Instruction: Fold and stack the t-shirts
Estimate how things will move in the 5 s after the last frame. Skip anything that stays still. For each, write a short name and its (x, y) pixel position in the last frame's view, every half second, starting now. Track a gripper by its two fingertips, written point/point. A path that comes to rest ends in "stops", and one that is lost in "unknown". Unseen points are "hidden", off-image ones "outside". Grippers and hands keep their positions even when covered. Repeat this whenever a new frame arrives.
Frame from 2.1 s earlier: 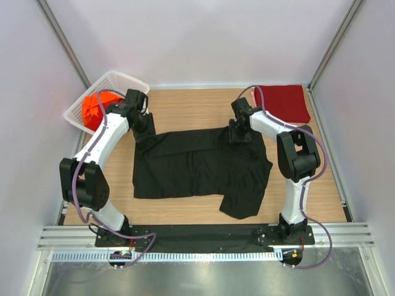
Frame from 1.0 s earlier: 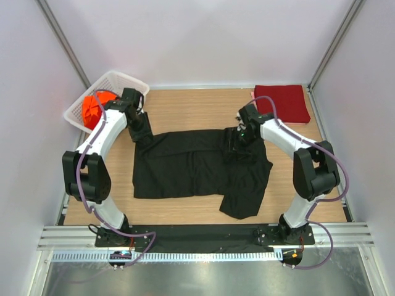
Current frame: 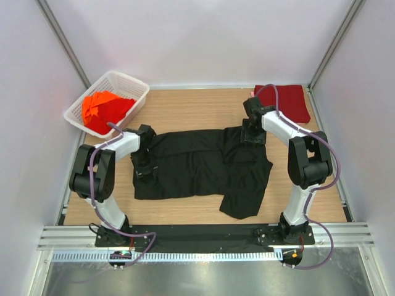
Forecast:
robot's left gripper: (147, 183)/(155, 180) (141, 192)/(153, 186) (130, 155)/(137, 150) (131, 154)/(137, 150) (134, 155)/(137, 152) (135, 154)/(135, 154) (131, 147)/(132, 146) (130, 145)/(134, 141) (128, 154)/(133, 150) (131, 151)/(132, 151) (131, 150)/(131, 150)
robot's right gripper: (245, 146)/(256, 147) (249, 165)/(260, 166) stops

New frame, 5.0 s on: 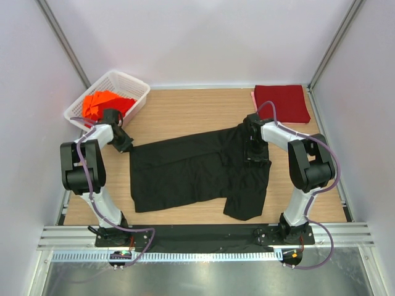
robot's left gripper: (131, 150)/(131, 150) (129, 145)/(129, 145) (125, 144)/(129, 141) (124, 145)/(130, 141) (138, 158)/(140, 157) (137, 165)/(139, 164) (131, 162)/(138, 159) (138, 159)/(144, 156) (138, 158)/(143, 156) stops
robot's right gripper: (249, 167)/(260, 167) (249, 167)/(260, 167) (249, 167)/(260, 167) (249, 165)/(259, 166) (244, 150)/(255, 151) (248, 161)/(259, 161) (245, 145)/(257, 146) (241, 127)/(248, 128) (243, 126)/(249, 127) (246, 127)/(246, 127) (251, 130)/(251, 130)

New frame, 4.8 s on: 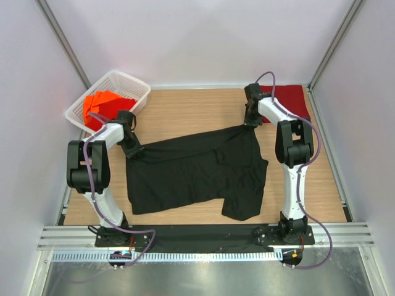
black t-shirt: (200, 171) (200, 171) (200, 171) (199, 170) (200, 161) (201, 156) stops
robot's left gripper: (138, 159)/(141, 157) (136, 157)/(141, 154) (136, 158)/(141, 156) (136, 159)/(142, 156) (137, 153)/(145, 149) (130, 146)/(141, 139) (137, 162)/(146, 156) (145, 185)/(152, 178) (134, 200)/(140, 193) (134, 200)/(138, 195) (137, 204)/(140, 199)
robot's right gripper: (250, 129)/(250, 129) (249, 128)/(255, 129) (239, 131)/(250, 132) (238, 133)/(248, 134) (233, 121)/(244, 121) (237, 111)/(250, 112) (245, 154)/(259, 156) (251, 186)/(265, 191) (248, 186)/(261, 192) stops

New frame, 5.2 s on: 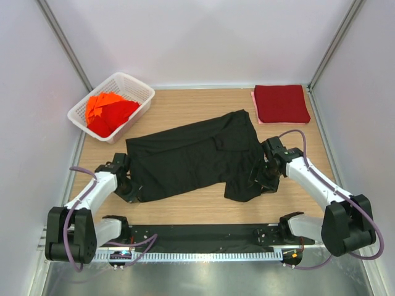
robot's left gripper: (139, 201)/(139, 200) (139, 200)/(139, 200) (141, 198)/(141, 198) (140, 187)/(140, 187) (140, 185)/(140, 185) (141, 186)/(141, 186) (141, 186)/(141, 186) (141, 186)/(141, 186) (141, 199)/(141, 199) (140, 204)/(140, 204) (138, 178)/(138, 178)
robot's right gripper: (248, 186)/(261, 192) (249, 192)/(262, 198) (250, 192)/(251, 193) (229, 152)/(235, 157) (238, 160)/(248, 164) (242, 165)/(250, 167) (243, 167)/(246, 168) (251, 166)/(251, 166) (270, 177)/(270, 177) (271, 183)/(271, 183) (262, 150)/(262, 150)

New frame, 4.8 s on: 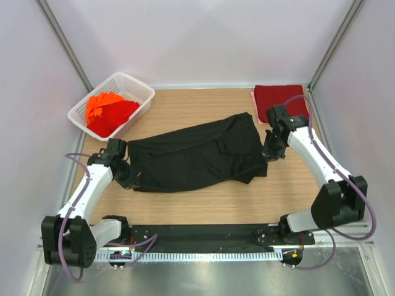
black t-shirt: (201, 155) (200, 151) (199, 148) stops
robot's left gripper: (139, 185)/(139, 185) (138, 173)/(138, 173) (136, 166)/(136, 166) (133, 163)/(133, 163) (134, 161)/(134, 161) (134, 160)/(134, 160) (134, 159)/(134, 159) (133, 159)/(133, 159) (133, 159)/(133, 159) (127, 158)/(133, 153) (145, 164)/(151, 159)
robot's right gripper: (266, 161)/(266, 161) (255, 133)/(255, 133) (248, 124)/(248, 124) (244, 121)/(244, 121) (242, 116)/(242, 116) (239, 119)/(239, 119) (239, 118)/(239, 118) (236, 115)/(236, 115) (237, 117)/(237, 117) (232, 112)/(238, 115) (232, 125)/(241, 130)

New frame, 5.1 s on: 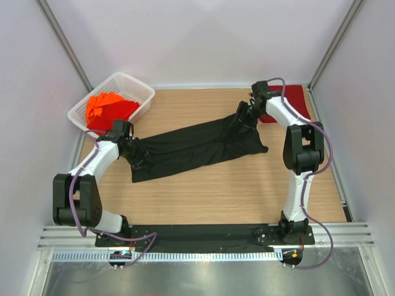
black t-shirt: (199, 146) (199, 146) (199, 146) (199, 146) (199, 146) (199, 145) (199, 144) (199, 144) (199, 145) (197, 152) (196, 155)
robot's left gripper: (147, 166)/(153, 161) (151, 163)/(156, 159) (151, 160)/(157, 156) (151, 160)/(156, 156) (151, 160)/(157, 156) (153, 162)/(158, 157) (152, 164)/(158, 160) (145, 161)/(153, 156) (147, 173)/(155, 170) (162, 191)/(170, 189) (161, 181)/(176, 175)
robot's right gripper: (230, 128)/(238, 133) (228, 137)/(233, 139) (228, 140)/(232, 143) (223, 132)/(223, 132) (211, 117)/(218, 121) (244, 148)/(254, 150) (246, 141)/(256, 143) (233, 131)/(245, 132) (231, 139)/(243, 139) (235, 141)/(247, 142) (227, 138)/(239, 139)

